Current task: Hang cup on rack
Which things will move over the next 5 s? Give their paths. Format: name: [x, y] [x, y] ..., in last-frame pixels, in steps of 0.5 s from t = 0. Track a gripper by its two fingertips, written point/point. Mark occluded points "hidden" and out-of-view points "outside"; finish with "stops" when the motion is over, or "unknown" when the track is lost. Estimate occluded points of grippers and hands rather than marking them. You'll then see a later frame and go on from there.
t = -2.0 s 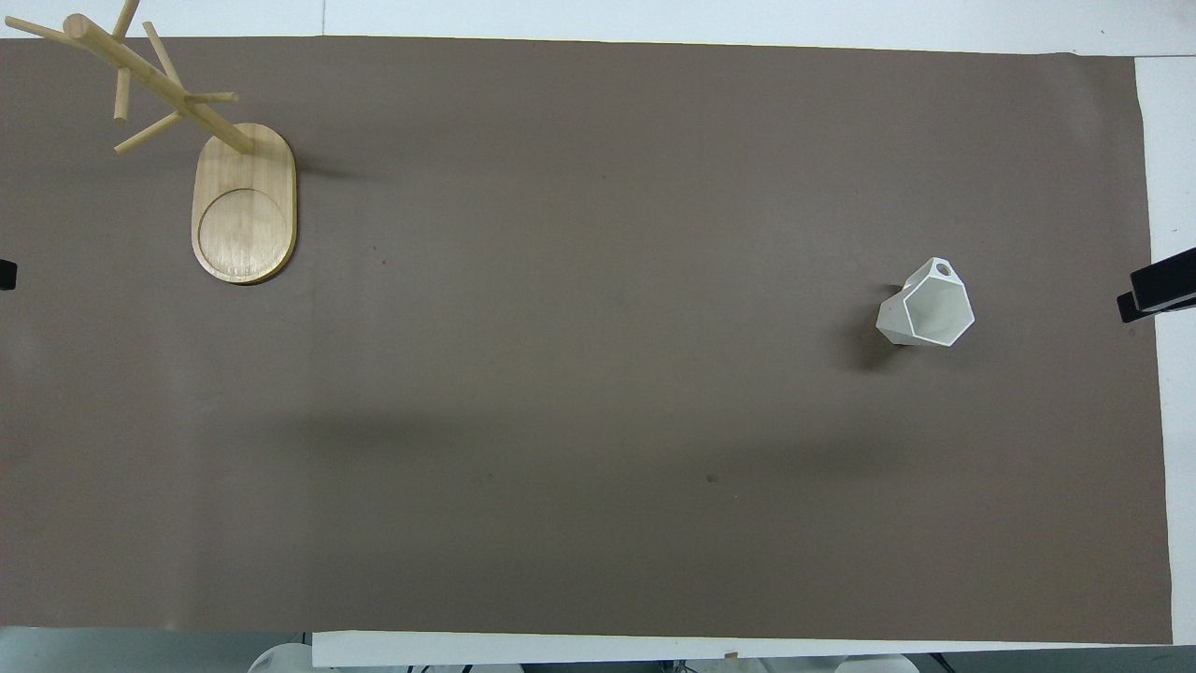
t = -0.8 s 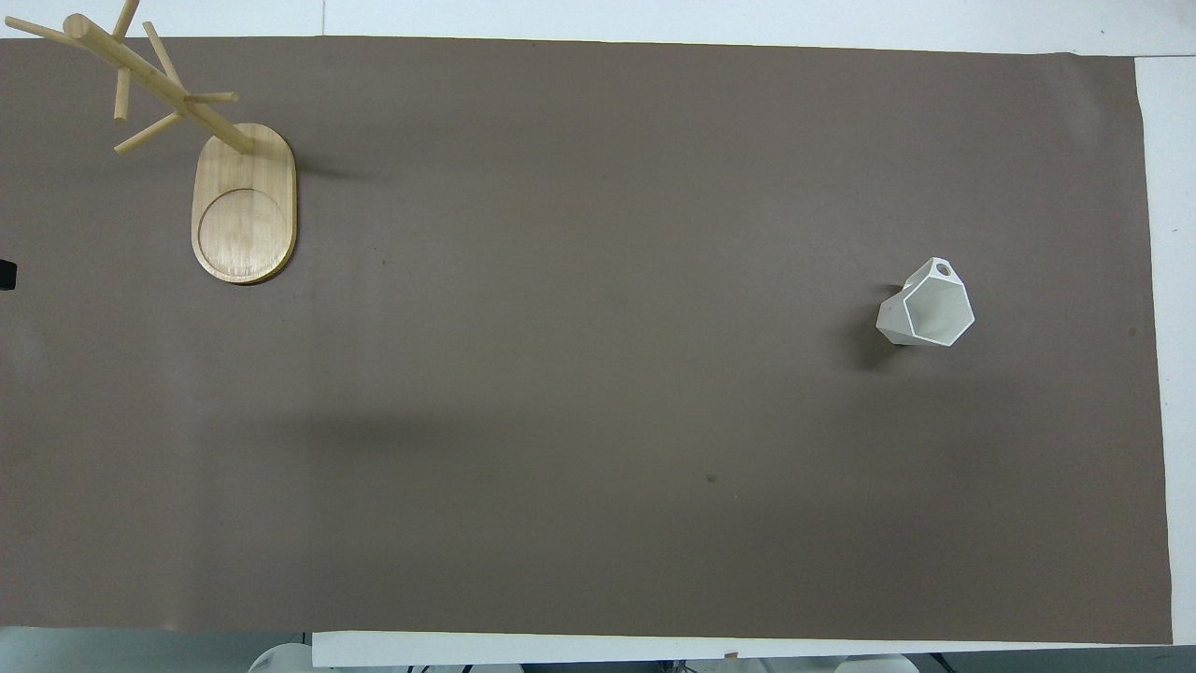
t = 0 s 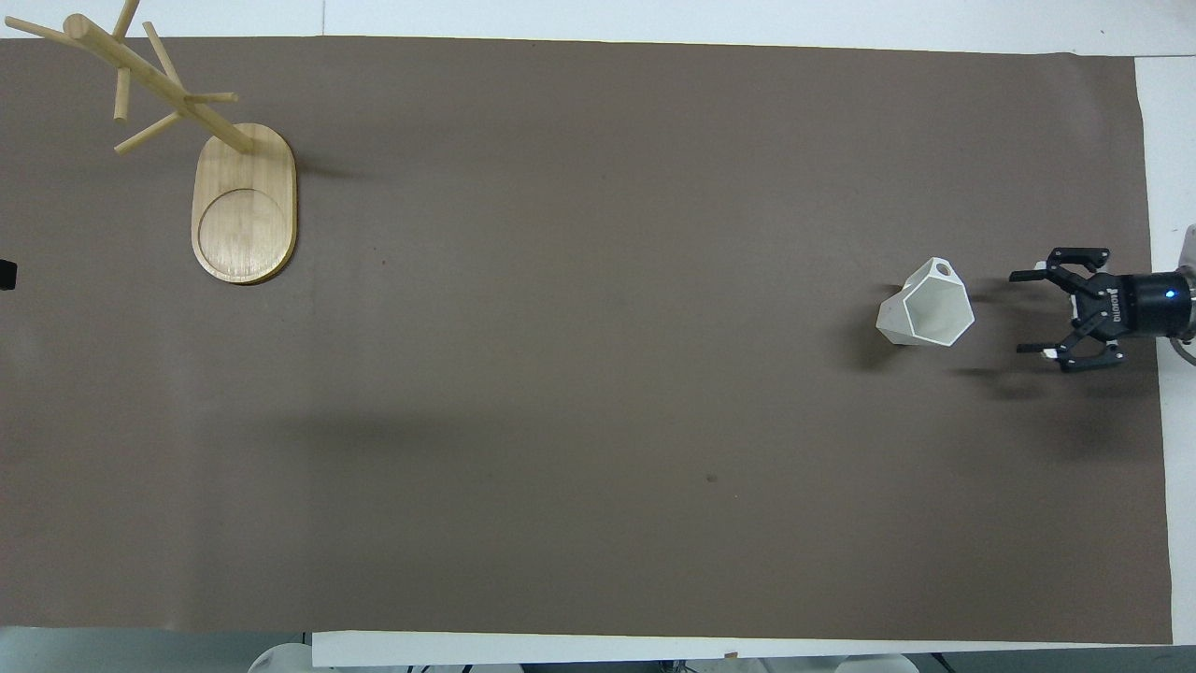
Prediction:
white faceted cup: [927, 307] [927, 307] [927, 307] [923, 309] [919, 312] [908, 310] [827, 264] [666, 245] [525, 261] [491, 266] [488, 267]
robot's left gripper: outside outside outside outside outside outside outside [37, 250]/outside [318, 231]/[223, 253] [444, 253]/[363, 289] [459, 289]/[396, 316]
robot's right gripper: [1013, 279]/[1021, 345] [935, 285]/[940, 352] [933, 290]/[937, 357] [914, 295]/[918, 361] [892, 293]/[898, 359] [879, 299]/[885, 352] [801, 250]/[806, 306] [595, 221]/[592, 279] [513, 242]/[504, 300] [480, 256]/[471, 315] [482, 254]/[472, 313]

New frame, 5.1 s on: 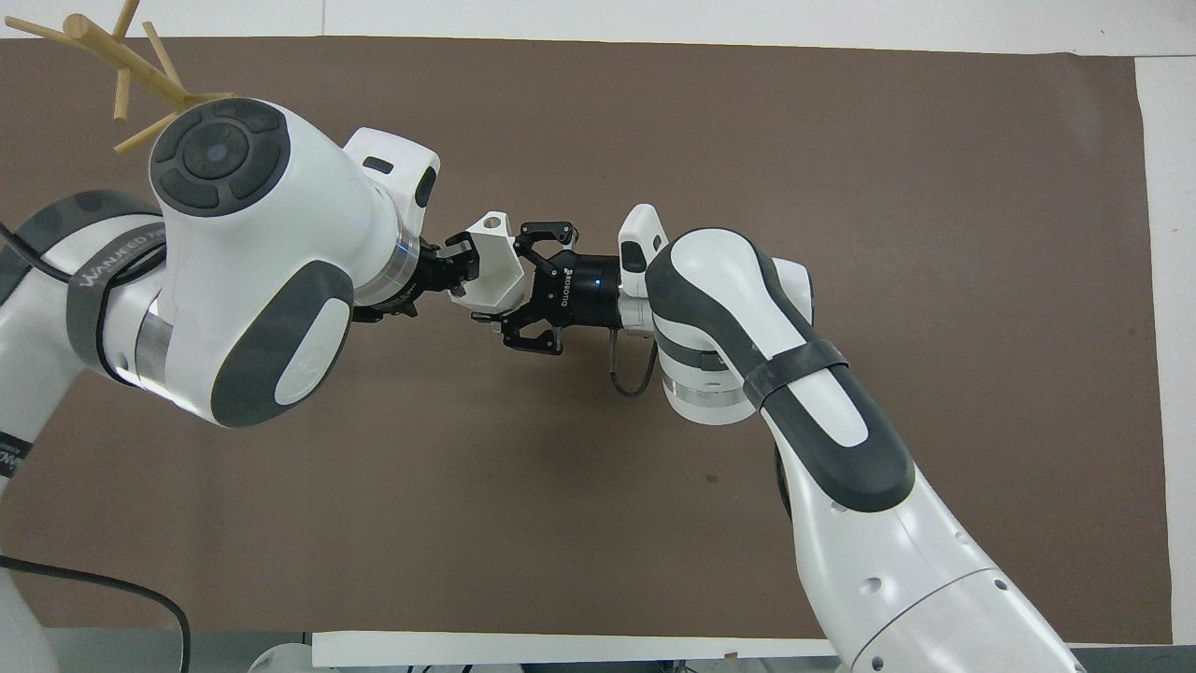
white faceted cup: [488, 267] [488, 267] [452, 228] [332, 191] [285, 190] [273, 171] [274, 138] [288, 116] [287, 107] [283, 142] [285, 143]
robot's left gripper: [456, 284]/[408, 305] [449, 276]/[446, 277] [417, 242]/[414, 244] [271, 205]/[268, 207] [231, 203]/[228, 204] [220, 189]/[217, 190] [225, 149]/[222, 150] [241, 137]/[238, 138] [246, 125]/[245, 127] [248, 171]/[247, 173] [259, 173]/[258, 175]
robot's right gripper: [482, 254]/[472, 313] [483, 255]/[473, 313] [555, 199]/[543, 278] [846, 181]/[846, 260] [1014, 177]/[996, 255] [1178, 212]/[1113, 278] outside/[1128, 293] outside/[1136, 309] outside/[1142, 329] outside/[1126, 333] outside/[1126, 334]

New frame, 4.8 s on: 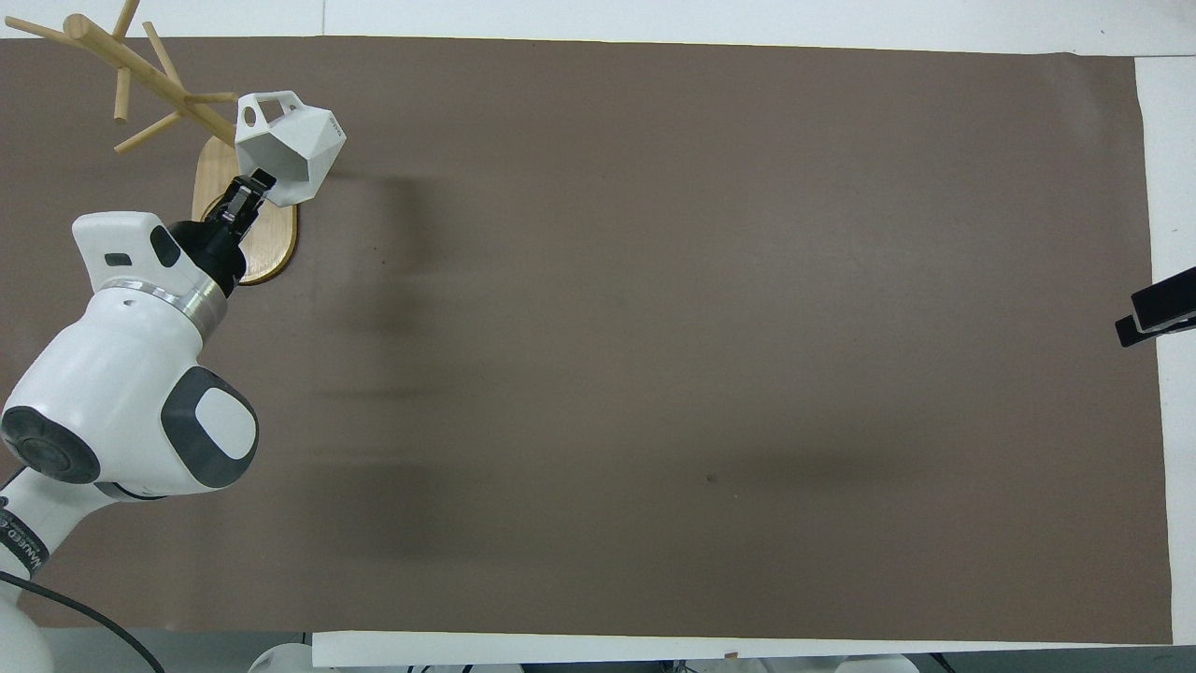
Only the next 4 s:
white faceted cup: [290, 148] [276, 134] [268, 120] [249, 126] [235, 127] stops
robot's left gripper: [260, 174]/[259, 176] [247, 161]/[246, 163] [242, 147]/[242, 149] [225, 154]/[224, 156] [225, 151]/[220, 166] [246, 152]/[226, 212] [176, 210]/[110, 262] [47, 279]/outside [48, 274]/outside

